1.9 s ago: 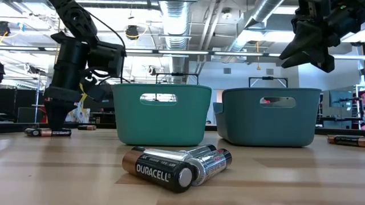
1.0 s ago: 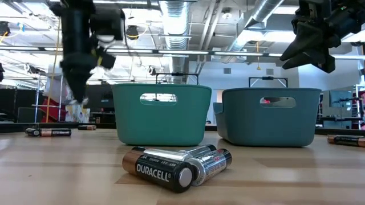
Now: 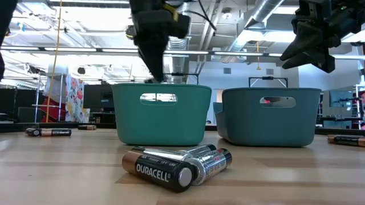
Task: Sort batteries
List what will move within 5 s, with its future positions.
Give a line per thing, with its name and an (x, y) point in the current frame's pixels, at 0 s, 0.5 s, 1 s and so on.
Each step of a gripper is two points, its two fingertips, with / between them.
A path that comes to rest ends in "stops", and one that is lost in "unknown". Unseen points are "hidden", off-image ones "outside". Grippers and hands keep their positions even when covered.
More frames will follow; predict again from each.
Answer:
robot's left gripper: (161, 84)/(161, 84) (168, 124)/(169, 124) (172, 133)/(176, 134) (179, 105)/(184, 103) (182, 61)/(186, 56) (184, 64)/(190, 59) (185, 72)/(187, 69) (168, 70)/(169, 67) (139, 66)/(140, 63) (118, 63)/(118, 59) (111, 57)/(111, 52)
robot's right gripper: (280, 60)/(283, 68) (280, 60)/(283, 68) (283, 59)/(285, 68) (283, 59)/(285, 67) (280, 56)/(282, 65) (274, 58)/(278, 66) (264, 55)/(267, 62) (235, 50)/(240, 59) (208, 68)/(215, 73) (191, 95)/(196, 97) (184, 112)/(189, 112)

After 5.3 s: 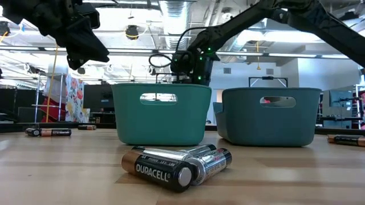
robot's left gripper: (109, 60)/(109, 55) (109, 61)/(109, 57) (109, 61)/(109, 57) (109, 61)/(109, 56) (109, 61)/(109, 56) (109, 62)/(109, 57) (109, 62)/(109, 57) (110, 62)/(110, 58) (112, 68)/(116, 62) (113, 70)/(120, 64) (98, 86)/(104, 84)
robot's right gripper: (192, 122)/(194, 122) (189, 122)/(190, 121) (189, 126)/(189, 125) (190, 126)/(190, 126) (189, 125)/(190, 124) (190, 111)/(192, 111) (204, 81)/(207, 83) (236, 61)/(239, 65) (250, 56)/(252, 60) (251, 61)/(254, 65) (251, 61)/(254, 65)

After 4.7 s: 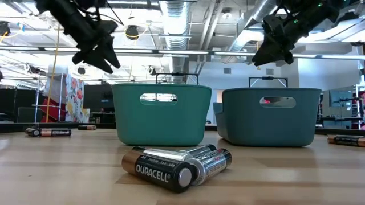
robot's left gripper: (113, 71)/(119, 67) (91, 101)/(96, 101) (85, 118)/(88, 120) (85, 118)/(87, 119) (86, 119)/(88, 120) (87, 122)/(89, 123) (87, 122)/(89, 123) (87, 122)/(88, 123) (87, 126)/(88, 127) (91, 123)/(93, 124) (87, 123)/(88, 125)

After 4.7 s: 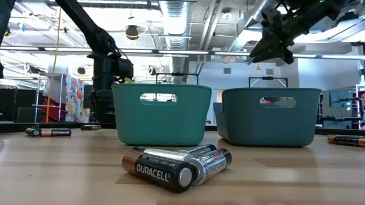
black and copper Duracell battery: (90, 128) (87, 128) (85, 128) (83, 128) (102, 109) (151, 84) hidden hidden hidden hidden hidden
robot's left gripper: (98, 119)/(100, 119) (86, 124)/(88, 126) (75, 131)/(76, 131) (77, 130)/(78, 130) (97, 113)/(98, 113) (149, 76)/(150, 76) (222, 78)/(224, 77) (249, 113)/(251, 112) (244, 110)/(254, 107) (221, 49)/(228, 45) (162, 53)/(166, 47)
robot's right gripper: (249, 57)/(252, 62) (249, 57)/(252, 62) (249, 57)/(252, 62) (257, 64)/(261, 69) (279, 74)/(284, 79) (294, 72)/(299, 76) (297, 76)/(301, 80) (298, 76)/(301, 80) (298, 76)/(302, 80) (291, 67)/(294, 72) (267, 21)/(265, 32)

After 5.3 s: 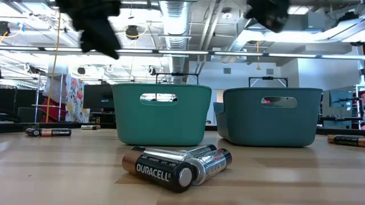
silver Energizer battery: (209, 166) (209, 166) (209, 166) (209, 166) (213, 166) (218, 166) (214, 135) (209, 59) hidden hidden hidden
silver Energizer battery: (161, 158) (161, 158) (161, 158) (161, 158) (161, 158) (162, 157) (165, 155) (164, 154) (167, 154) (169, 153) (170, 153)
silver Energizer battery: (196, 154) (196, 154) (196, 154) (196, 154) (196, 154) (193, 153) (190, 153) (193, 153) (196, 152) (200, 152) (204, 151)
robot's left gripper: (118, 58)/(120, 50) (82, 58)/(79, 47) (77, 62)/(75, 51) (76, 63)/(74, 51) (75, 62)/(73, 51) stops
robot's right gripper: (246, 4)/(244, 18) (209, 14)/(209, 30) (226, 79)/(214, 89) (231, 138)/(212, 134) (212, 147)/(198, 142) (217, 165)/(201, 158) (233, 202)/(228, 197) (201, 67)/(201, 68) (173, 44)/(174, 44) (164, 96)/(164, 97) (168, 128)/(170, 128)

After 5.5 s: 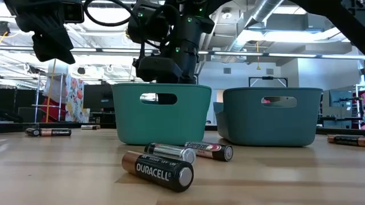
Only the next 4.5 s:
silver Energizer battery: (209, 151) (213, 150) (216, 150) stops
black and copper Duracell battery: (351, 141) (351, 141) (351, 141) (351, 141) (351, 141) (351, 141) (351, 141) (350, 141) (347, 141) (349, 129)
robot's right gripper: (163, 127)/(170, 128) (167, 100)/(175, 103) (203, 54)/(209, 57) (284, 65)/(292, 68) (337, 93)/(351, 95) (359, 127)/outside outside (363, 150)/outside (357, 148)/(362, 146) (362, 142)/(364, 141)

